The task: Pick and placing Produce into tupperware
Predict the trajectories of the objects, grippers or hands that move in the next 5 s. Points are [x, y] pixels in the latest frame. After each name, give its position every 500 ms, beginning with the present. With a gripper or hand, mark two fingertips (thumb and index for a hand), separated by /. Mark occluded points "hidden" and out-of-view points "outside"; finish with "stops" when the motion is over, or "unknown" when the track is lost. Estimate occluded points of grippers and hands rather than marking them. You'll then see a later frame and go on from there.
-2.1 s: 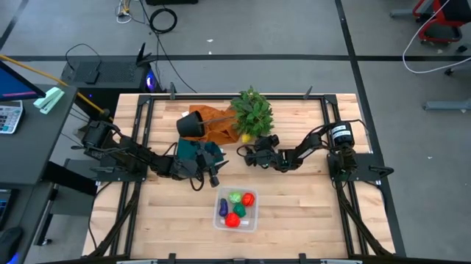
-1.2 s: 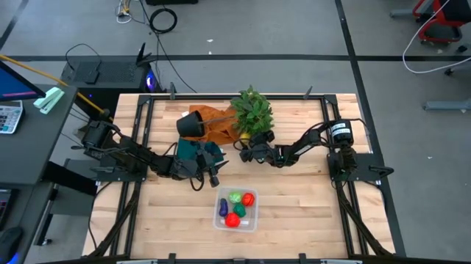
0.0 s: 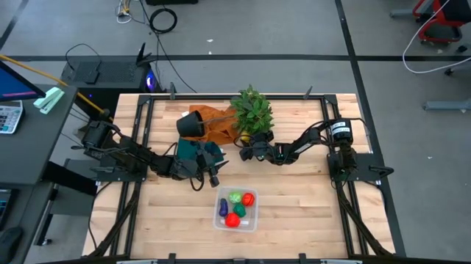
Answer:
yellow toy lemon: [246, 137] [244, 135] [243, 137] [242, 137] [243, 137] [244, 136] [245, 136] [244, 141] [243, 147] [241, 151] [242, 156]
robot's right gripper: [242, 138]/[249, 133] [243, 140]/[247, 136] [244, 147]/[244, 147] [241, 152]/[245, 148] [240, 153]/[250, 143] [239, 145]/[249, 135] [241, 142]/[252, 134] [243, 138]/[252, 132] [243, 142]/[246, 140] [241, 148]/[242, 147] [240, 154]/[241, 154]

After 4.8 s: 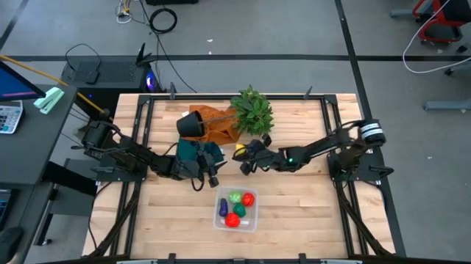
yellow toy lemon: [241, 150] [245, 165] [247, 181] [250, 200] [247, 213] [240, 219] [236, 212] [237, 210] [239, 212] [243, 215] [247, 219]
robot's left gripper: [225, 155]/[227, 161] [228, 166]/[229, 172] [230, 185]/[229, 192] [224, 201]/[222, 209] [219, 207]/[217, 214] stops
robot's right gripper: [240, 147]/[241, 147] [244, 163]/[244, 162] [246, 179]/[246, 178] [247, 198]/[247, 198] [245, 212]/[245, 211] [237, 217]/[237, 217] [235, 207]/[235, 206] [237, 206]/[237, 206] [239, 210]/[239, 210] [239, 210]/[239, 208] [240, 212]/[238, 206]

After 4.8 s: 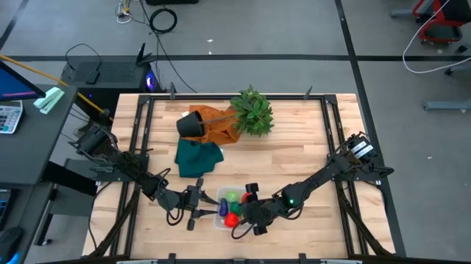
robot's left gripper: [219, 204]/[218, 212] [219, 205]/[218, 212] [219, 205]/[218, 212] [217, 200]/[216, 208] [214, 191]/[213, 198] [207, 173]/[205, 178] [205, 155]/[204, 160] [199, 144]/[198, 149] [196, 137]/[195, 141] stops
robot's right gripper: [240, 212]/[239, 207] [240, 209]/[239, 202] [251, 205]/[250, 200] [267, 192]/[266, 189] [279, 175]/[279, 174] [291, 162]/[291, 162] [299, 154]/[299, 154] [301, 150]/[301, 150] [297, 153]/[297, 153] [291, 157]/[291, 157] [287, 147]/[287, 147]

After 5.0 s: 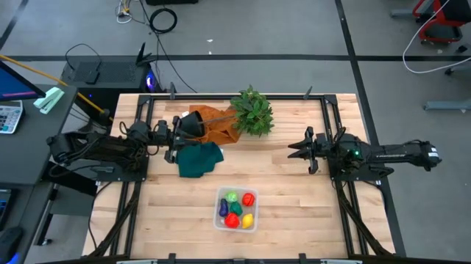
robot's left gripper: [196, 137]/[195, 141] [195, 134]/[195, 137] [188, 129]/[188, 133] [187, 126]/[187, 130] [185, 130]/[185, 133] [191, 139]/[191, 142] [180, 140]/[180, 143] [181, 150]/[182, 152] [178, 149]/[178, 150] [180, 153]/[180, 153] [181, 155]/[181, 156]
robot's right gripper: [287, 147]/[287, 147] [287, 145]/[287, 145] [296, 140]/[296, 140] [296, 142]/[296, 142] stops

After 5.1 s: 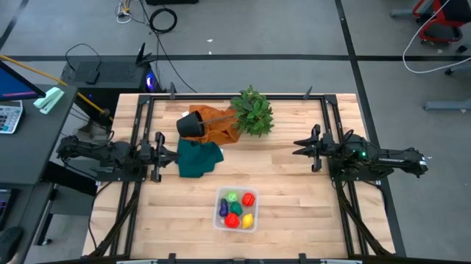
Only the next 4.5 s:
human hand: outside outside outside outside outside outside outside [0, 250]/[6, 245] [0, 246]/[8, 241] [0, 241]/[11, 237]

